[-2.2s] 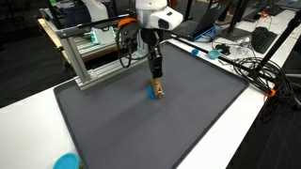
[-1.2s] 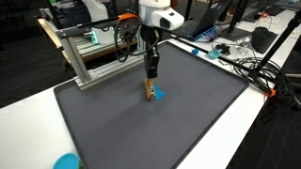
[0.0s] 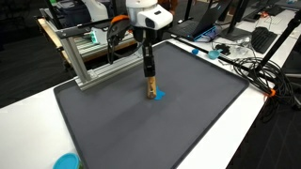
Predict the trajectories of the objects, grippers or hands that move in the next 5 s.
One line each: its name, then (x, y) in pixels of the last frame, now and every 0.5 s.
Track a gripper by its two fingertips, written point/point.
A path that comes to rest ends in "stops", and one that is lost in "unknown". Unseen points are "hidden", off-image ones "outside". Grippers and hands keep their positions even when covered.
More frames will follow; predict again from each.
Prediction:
wooden roller: (151, 87) (154, 88) (149, 87) (145, 87) (151, 83) (158, 80) (157, 85) (157, 87) (156, 88) stops
gripper: (149, 71)/(149, 64) (151, 71)/(152, 65) (147, 71)/(149, 65) (144, 71)/(147, 65) (144, 66)/(145, 60) (154, 63)/(154, 56) (154, 71)/(154, 64) (154, 72)/(154, 65) (154, 72)/(155, 65) (154, 74)/(155, 67) (153, 74)/(155, 67)

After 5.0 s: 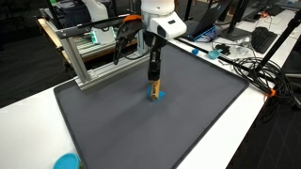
wooden roller: (155, 89) (155, 89) (153, 88) (149, 87) (140, 85) (145, 80) (141, 65) (136, 50) (135, 43) (137, 44) (136, 40)
gripper: (153, 74)/(155, 67) (154, 74)/(156, 67) (154, 72)/(156, 66) (151, 70)/(154, 65) (140, 71)/(144, 65) (143, 65)/(147, 59) (139, 27)/(147, 22) (129, 21)/(137, 18) (130, 25)/(138, 22) (130, 22)/(139, 20) (129, 18)/(137, 16)

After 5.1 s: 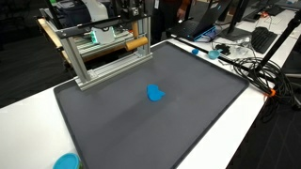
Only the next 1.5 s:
wooden roller: (136, 40) (134, 37) (132, 34) (130, 31)
gripper: (129, 18)/(137, 16) (127, 15)/(136, 13) (123, 11)/(131, 10) (124, 8)/(132, 6)

